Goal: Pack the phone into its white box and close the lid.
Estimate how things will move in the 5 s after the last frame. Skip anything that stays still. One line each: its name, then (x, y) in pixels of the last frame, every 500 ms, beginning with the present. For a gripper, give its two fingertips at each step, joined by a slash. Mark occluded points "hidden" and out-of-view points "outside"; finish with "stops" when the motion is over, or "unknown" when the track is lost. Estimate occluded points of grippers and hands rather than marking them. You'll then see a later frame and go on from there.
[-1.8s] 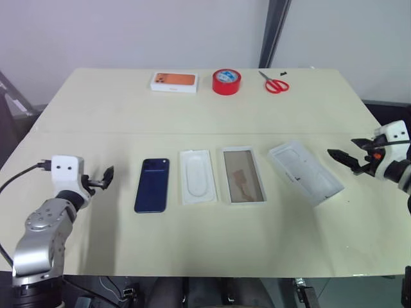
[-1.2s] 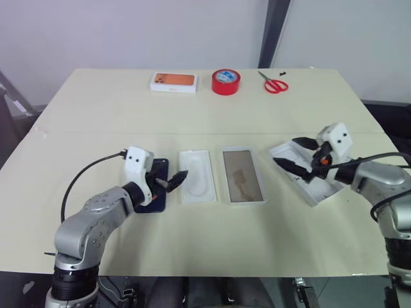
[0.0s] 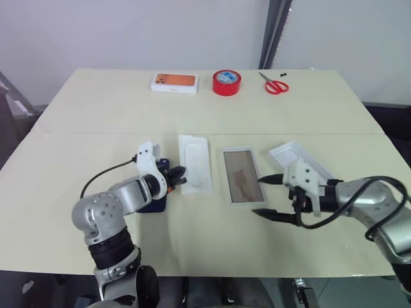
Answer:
white insert tray: (195, 164) (187, 157) (178, 152) (174, 147) (195, 157) (211, 167) (215, 171) (215, 171) (216, 171) (216, 174) (218, 179)
white box base with brown interior: (243, 176) (243, 177) (219, 176) (217, 176) (218, 176) (218, 176) (218, 176) (218, 176) (218, 176) (218, 177) (218, 180)
left gripper: (186, 168)/(186, 180) (177, 161)/(176, 172) (169, 157)/(167, 168) (165, 152)/(162, 163) (185, 161)/(182, 171) (207, 166)/(200, 176) (190, 163)/(178, 169) (169, 177)/(151, 164) (169, 188)/(149, 170) (171, 192)/(150, 174) (171, 192)/(150, 174)
right gripper: (252, 210)/(258, 180) (239, 208)/(240, 199) (212, 204)/(212, 201) (208, 206)/(208, 185) (226, 196)/(229, 173) (236, 190)/(240, 167) (226, 175)/(228, 165) (206, 166)/(207, 163) (210, 173)/(211, 170) (214, 186)/(216, 183) (212, 190)/(213, 188)

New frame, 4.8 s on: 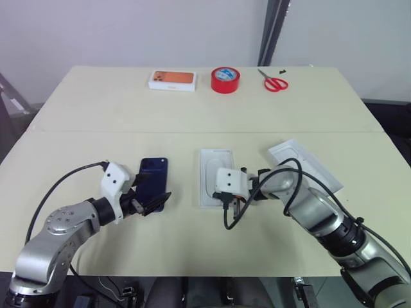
dark blue phone: (152, 185) (152, 185) (152, 185) (154, 185) (159, 184) (161, 183) (170, 182) (191, 178) (211, 176) (218, 179) (213, 177)
left gripper: (171, 192)/(150, 174) (169, 191)/(148, 174) (151, 177)/(128, 169) (150, 181)/(134, 187) (165, 184)/(151, 193) (168, 186)/(159, 195) (172, 186)/(168, 194) (191, 183)/(188, 190) (210, 179)/(205, 186) (224, 175)/(213, 185) (214, 176)/(206, 183)
right gripper: (213, 196)/(213, 194) (209, 183)/(211, 180) (196, 177)/(197, 175) (177, 183)/(178, 180) (172, 192)/(172, 188) (174, 191)/(174, 187) (185, 186)/(186, 182) (210, 173)/(212, 170) (231, 164)/(232, 161) (233, 165)/(234, 162) (236, 165)/(237, 162)

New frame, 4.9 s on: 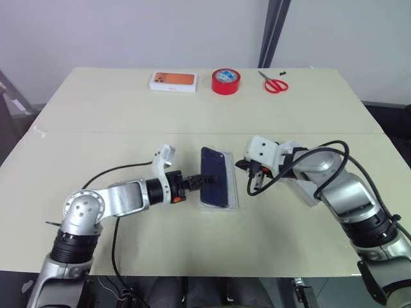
dark blue phone: (215, 177) (209, 179) (209, 179) (211, 179) (218, 180) (222, 182) (243, 189) (264, 197) (268, 198) stops
white insert tray: (218, 180) (218, 180) (218, 180) (218, 180) (218, 180) (222, 181) (243, 189) (264, 197) (268, 198) stops
white box base with brown interior: (218, 181) (218, 181) (218, 181) (218, 181) (218, 181) (222, 182) (243, 190) (264, 198) (268, 199) stops
white box lid with blue phone picture: (306, 173) (306, 173) (306, 173) (306, 173) (306, 173) (306, 173) (307, 174) (308, 175) (308, 175) (310, 175) (274, 157)
left gripper: (218, 178)/(209, 185) (202, 167)/(194, 174) (161, 164)/(142, 157) (152, 195)/(136, 171) (159, 198)/(145, 176) (181, 185)/(171, 175) (212, 191)/(206, 184) (243, 197)/(241, 193) (240, 192)/(238, 188) (218, 189)/(217, 184) (203, 170)/(201, 166)
right gripper: (235, 165)/(236, 162) (240, 165)/(241, 162) (214, 163)/(215, 160) (182, 174)/(183, 171) (199, 179)/(201, 175) (241, 167)/(242, 163) (260, 182)/(261, 179) (279, 198)/(279, 194) (292, 194)/(295, 191) (289, 193)/(290, 190) (263, 170)/(265, 170)

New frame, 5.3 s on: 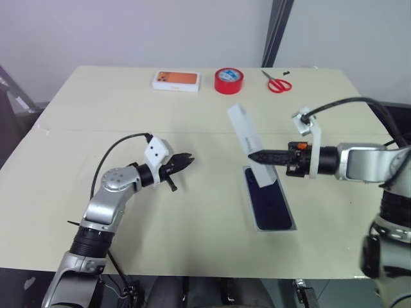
white box lid with blue phone picture: (252, 146) (233, 173) (245, 186) (254, 190) (255, 193) (270, 195) (274, 197) stops
left gripper: (195, 158)/(192, 155) (212, 168)/(210, 163) (240, 181)/(238, 175) (238, 170)/(235, 165) (233, 184)/(232, 180) (249, 196)/(247, 191) (251, 188)/(249, 183) (250, 176)/(248, 172) (257, 176)/(255, 172) (249, 176)/(247, 172) (249, 187)/(247, 183)
right gripper: (248, 156)/(250, 158) (228, 181)/(231, 183) (253, 182)/(264, 177) (282, 177)/(287, 173) (277, 187)/(279, 184) (288, 191)/(290, 188) (296, 188)/(297, 185) (301, 184)/(302, 182) (286, 215)/(288, 212) (292, 197)/(293, 195) (293, 188)/(295, 185)

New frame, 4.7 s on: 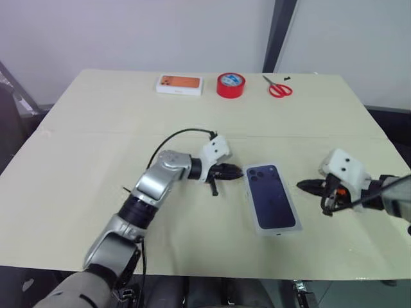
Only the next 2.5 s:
left gripper: (244, 175)/(242, 171) (252, 196)/(250, 192) (256, 191)/(254, 187) (255, 185)/(253, 181) (257, 175)/(255, 171) (264, 177)/(262, 173)
right gripper: (296, 185)/(297, 184) (292, 189)/(293, 187) (295, 190)/(297, 187) (299, 194)/(300, 191) (300, 207)/(301, 204) (293, 224)/(294, 221)

